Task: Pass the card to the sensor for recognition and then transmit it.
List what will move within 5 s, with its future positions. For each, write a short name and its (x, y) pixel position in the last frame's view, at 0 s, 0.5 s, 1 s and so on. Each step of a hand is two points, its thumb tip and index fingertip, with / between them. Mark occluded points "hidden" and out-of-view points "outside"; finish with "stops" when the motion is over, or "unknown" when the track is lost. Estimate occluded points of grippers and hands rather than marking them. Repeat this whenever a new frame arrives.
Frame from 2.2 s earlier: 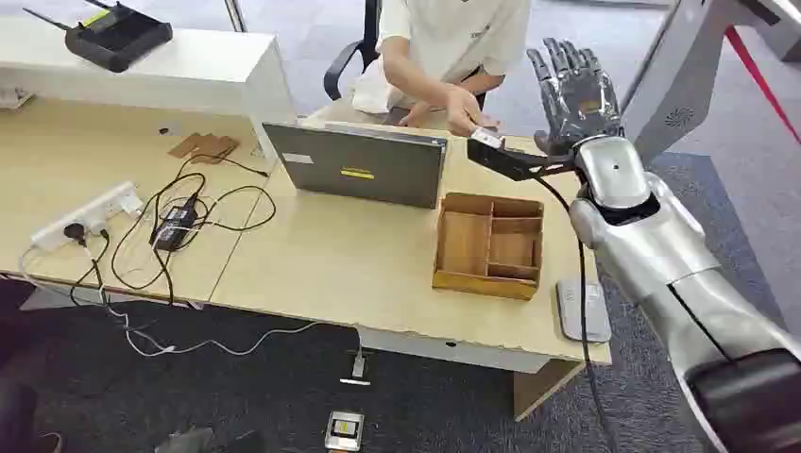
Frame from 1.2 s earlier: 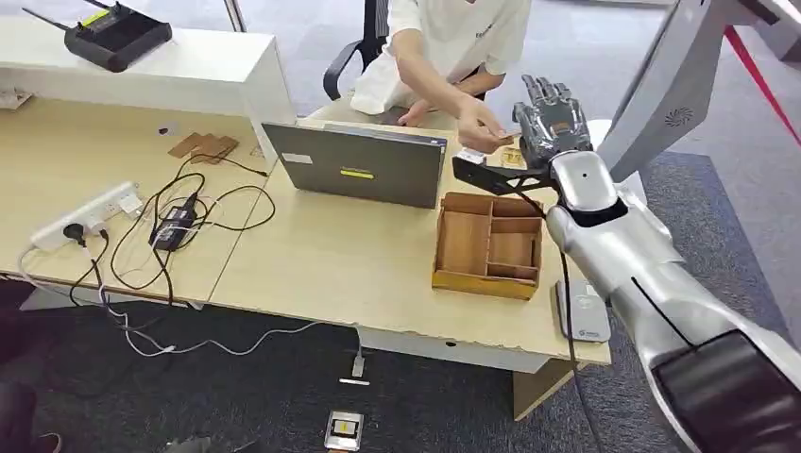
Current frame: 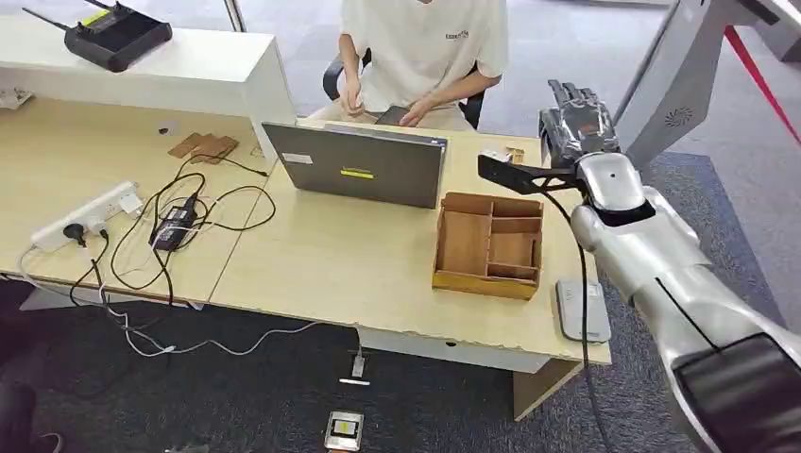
right robot hand: (546, 133)/(552, 81) (600, 165)/(612, 122) (620, 210)/(636, 170) (622, 252)/(637, 219) (622, 270)/(638, 241) (625, 273)/(642, 244) (631, 275)/(653, 246) (622, 276)/(640, 246) (599, 269)/(617, 238) (585, 266)/(601, 238) (583, 267)/(597, 241)
human hand on the left: (359, 108)/(354, 114) (372, 105)/(370, 114) (383, 95)/(374, 106) (377, 98)/(373, 110) (372, 105)/(370, 116) stops
human hand on the right: (402, 118)/(403, 126) (396, 105)/(398, 114) (428, 96)/(432, 108) (451, 81)/(456, 93) (451, 82)/(455, 95) (438, 95)/(442, 109) (489, 138)/(494, 151) (513, 160)/(518, 173) (506, 166)/(506, 179) (484, 177)/(490, 188) (471, 183)/(483, 193)

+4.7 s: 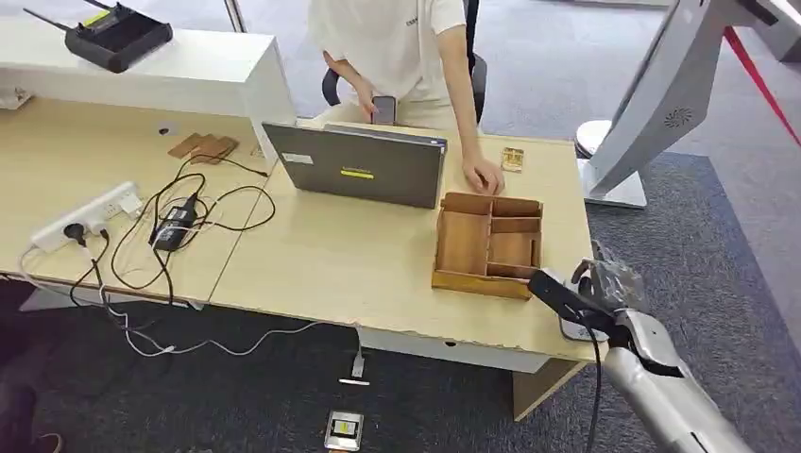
pale lavender card: hidden hidden hidden hidden hidden (467, 169) (464, 149) stops
right robot hand: (582, 267)/(596, 241) (583, 267)/(597, 240) (607, 179)/(628, 134) (572, 162)/(579, 119) (537, 145)/(530, 103) (519, 133)/(506, 86) (550, 149)/(540, 101) (555, 204)/(543, 157) (539, 237)/(525, 193) (513, 254)/(497, 212) (489, 260)/(473, 222)
human hand on the left: (374, 109)/(370, 120) (372, 109)/(367, 120) (372, 110)/(367, 121) (368, 110)/(363, 121) (365, 109)/(360, 120) (365, 108)/(360, 119) (363, 108)/(359, 118) (363, 107)/(359, 117) (360, 103)/(358, 113) stops
human hand on the right: (471, 183)/(483, 193) (471, 183)/(483, 193) (499, 166)/(502, 180) (487, 159)/(494, 171) (474, 152)/(487, 162) (465, 144)/(478, 155) (455, 130)/(468, 143) (453, 132)/(465, 147) (450, 126)/(460, 139) (448, 138)/(457, 150) (450, 150)/(456, 162)

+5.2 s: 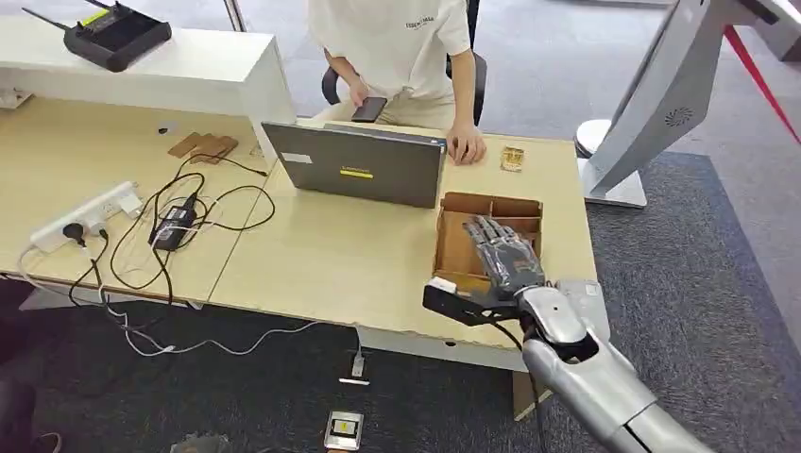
right robot hand: (482, 262)/(466, 224) (491, 264)/(477, 225) (508, 268)/(498, 232) (524, 273)/(518, 239) (519, 269)/(510, 234) (511, 268)/(499, 231) (509, 269)/(498, 235) (502, 268)/(505, 233) (487, 264)/(497, 228) (492, 223)/(505, 182) (514, 159)/(534, 109)
left robot hand: (227, 447)/(212, 434) (227, 447)/(212, 434) (227, 448)/(212, 435) (227, 449)/(212, 437) (227, 448)/(212, 435) (229, 447)/(214, 434) (227, 449)/(212, 436) (227, 449)/(212, 437) (266, 439)/(251, 425) (300, 430)/(284, 416) (313, 426)/(295, 412)
human hand on the right: (451, 150)/(457, 163) (451, 150)/(457, 163) (451, 150)/(458, 163) (452, 150)/(459, 164) (451, 150)/(458, 164) (451, 150)/(458, 164) (451, 150)/(459, 165) (453, 149)/(463, 165) (455, 148)/(464, 164) (471, 147)/(480, 162) (496, 146)/(506, 158)

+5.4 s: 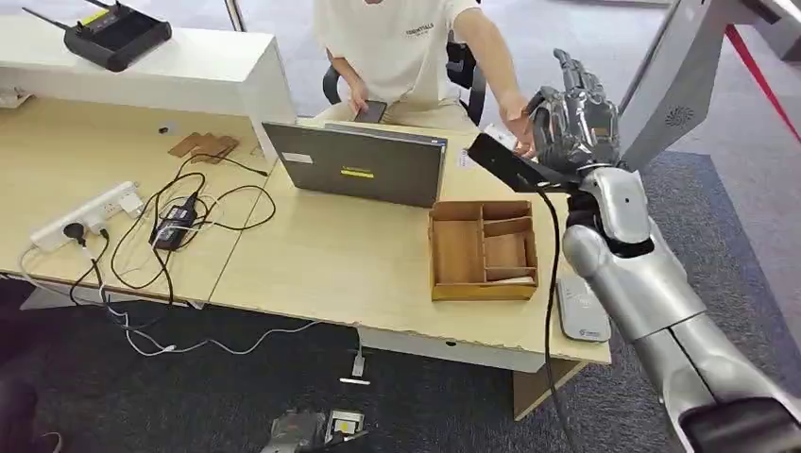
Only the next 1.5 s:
right robot hand: (531, 108)/(557, 50) (494, 96)/(512, 48) (485, 116)/(497, 79) (507, 119)/(504, 83)
human hand on the right: (516, 145)/(527, 155) (495, 118)/(507, 129) (492, 113)/(506, 123) (512, 110)/(526, 120)

